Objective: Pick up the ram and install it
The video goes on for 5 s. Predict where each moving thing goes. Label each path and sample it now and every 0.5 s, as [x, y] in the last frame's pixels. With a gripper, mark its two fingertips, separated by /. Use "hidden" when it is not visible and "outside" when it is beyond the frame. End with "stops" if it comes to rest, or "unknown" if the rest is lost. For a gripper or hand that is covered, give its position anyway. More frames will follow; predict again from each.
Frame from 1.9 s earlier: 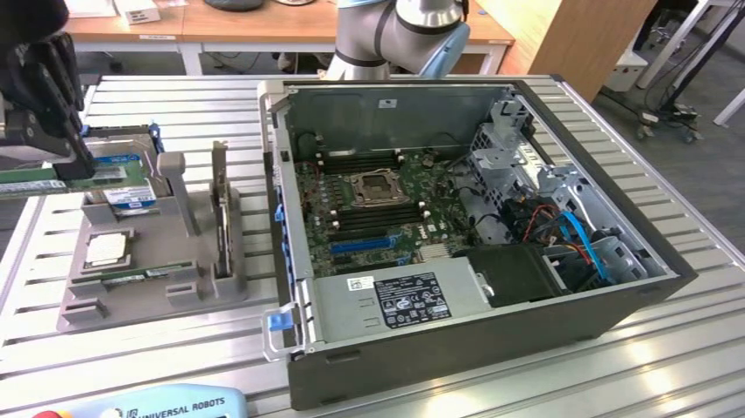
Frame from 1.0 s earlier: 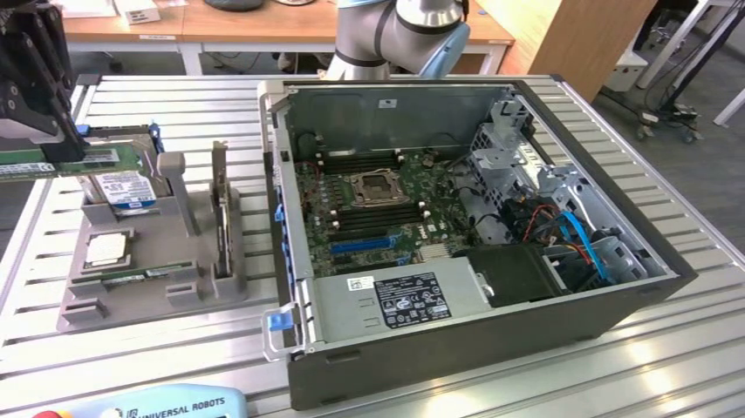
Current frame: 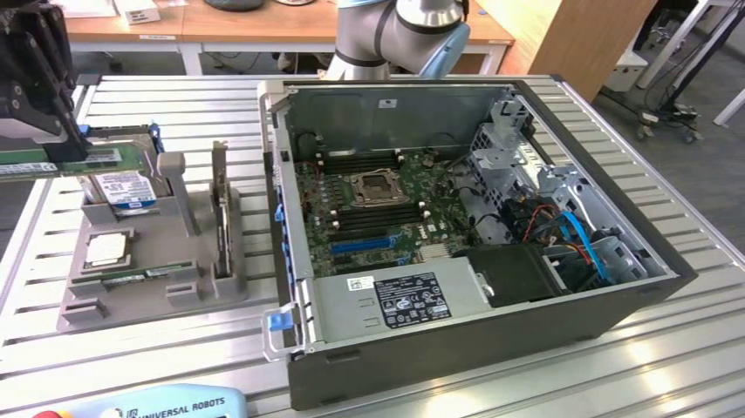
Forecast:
green RAM stick: [41, 163] [53, 162] [69, 161] [89, 159] [109, 158] [129, 156] [150, 155] [171, 154] [192, 152] [216, 151] [241, 149]
gripper: [73, 155]/[72, 156] [84, 154]/[84, 156] [98, 153]/[98, 155] [115, 153]/[115, 154] [136, 151]/[136, 153] [159, 150]/[159, 151] [178, 149]/[178, 150] [198, 147]/[198, 149] [220, 146]/[220, 147] [240, 144]/[241, 145] [265, 142]/[265, 144]

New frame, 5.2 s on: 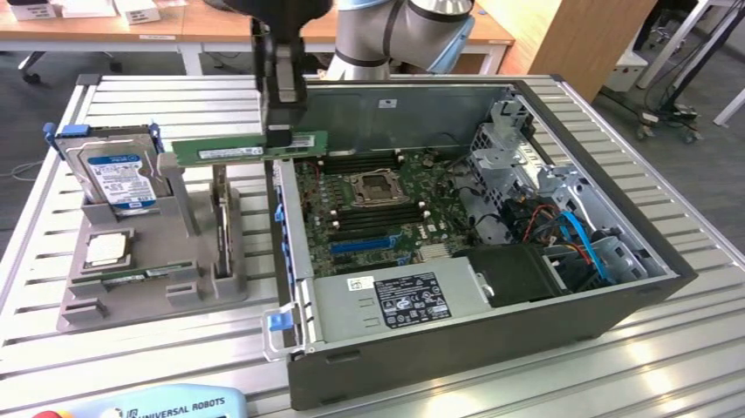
green RAM stick: [251, 149] [278, 147] [301, 145] [321, 144] [342, 143] [360, 142] [379, 141] [394, 140] [402, 140] [411, 139] [415, 139]
gripper: [275, 142]/[275, 143] [300, 140]/[300, 141] [324, 139]/[325, 140] [342, 138]/[343, 139] [361, 137]/[362, 138] [383, 136]/[384, 137] [402, 135]/[403, 136] [418, 134]/[418, 135] [432, 133]/[432, 135] stops

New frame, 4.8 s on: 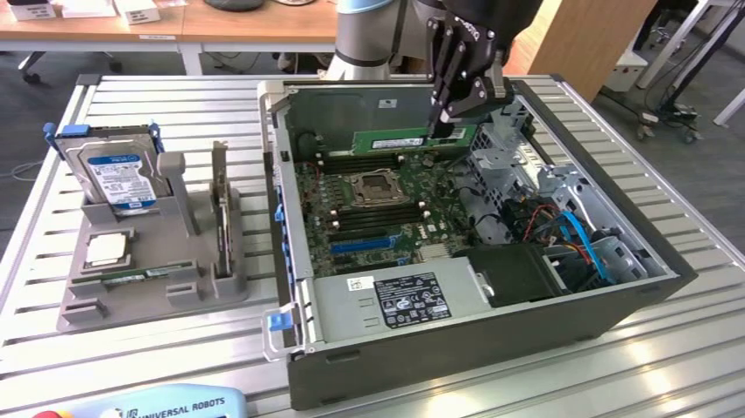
green RAM stick: [413, 139] [417, 139] [421, 139] [422, 139] [421, 136] [418, 133] [414, 129] [410, 125] stops
gripper: [436, 133]/[436, 134] [438, 133]/[439, 135] [443, 133]/[444, 135] [445, 133]/[445, 134] [444, 133]/[444, 134] [439, 127]/[440, 129] [435, 123]/[436, 124] [431, 119]/[431, 120] stops

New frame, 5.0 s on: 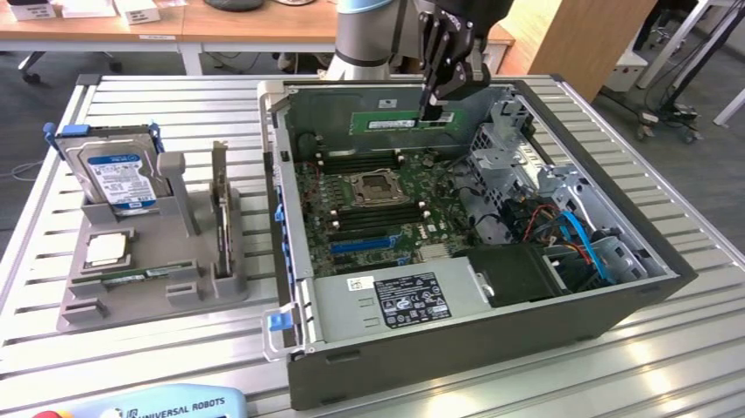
green RAM stick: [406, 122] [405, 127] [404, 132] [402, 137] [401, 142] [400, 145] [399, 142] stops
gripper: [427, 116]/[427, 117] [425, 120]/[426, 121] [423, 125]/[424, 126] [421, 131]/[422, 132] [420, 137]/[420, 138] [419, 140]/[419, 141] [418, 138]/[418, 139] stops

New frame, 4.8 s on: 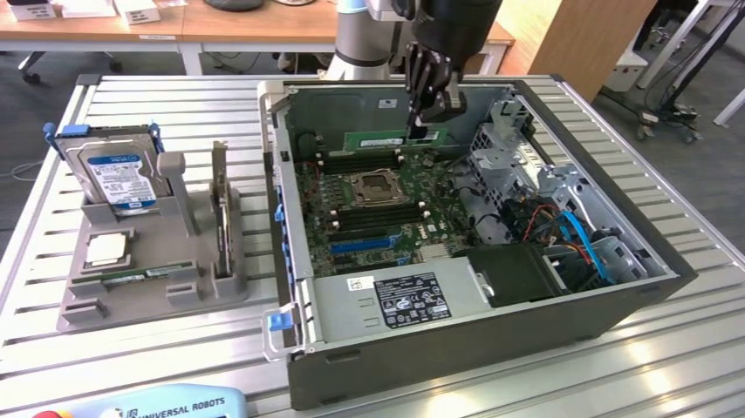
green RAM stick: [396, 140] [395, 142] [394, 143] [394, 145] [393, 147] [393, 148] [392, 151] [392, 154] [391, 158] [390, 162] [390, 164]
gripper: [414, 134]/[414, 135] [413, 137]/[413, 138] [412, 139]/[413, 140] [412, 142]/[412, 143] [411, 143]/[412, 144] [411, 143]/[412, 144] [411, 145]/[411, 146] [410, 148]/[410, 149] [409, 152]/[409, 153] [408, 156]/[408, 157] [407, 160]/[407, 161]

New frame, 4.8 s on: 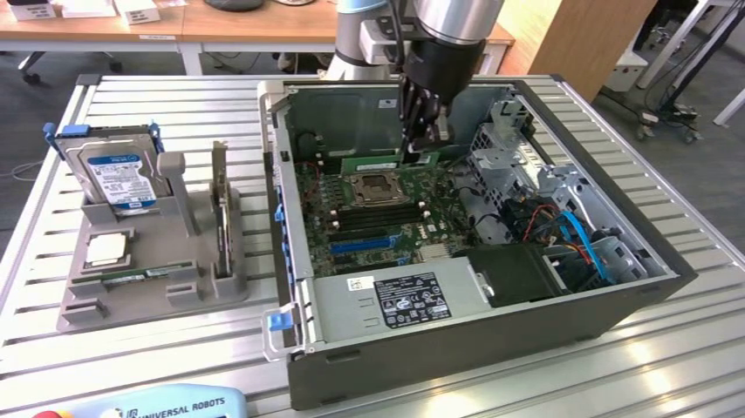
green RAM stick: [390, 164] [391, 165] [392, 167] [392, 168] [393, 170] [394, 172] [394, 174] [395, 175] [393, 180] [393, 185] [391, 188]
gripper: [407, 158]/[407, 159] [406, 162]/[406, 163] [405, 165]/[405, 166] [404, 167]/[405, 168] [407, 166]/[407, 167] [411, 166]/[412, 167] [412, 166]/[412, 167] [411, 170]/[411, 171] [409, 175]/[410, 176] [408, 179]/[409, 180] [407, 184]/[407, 185]

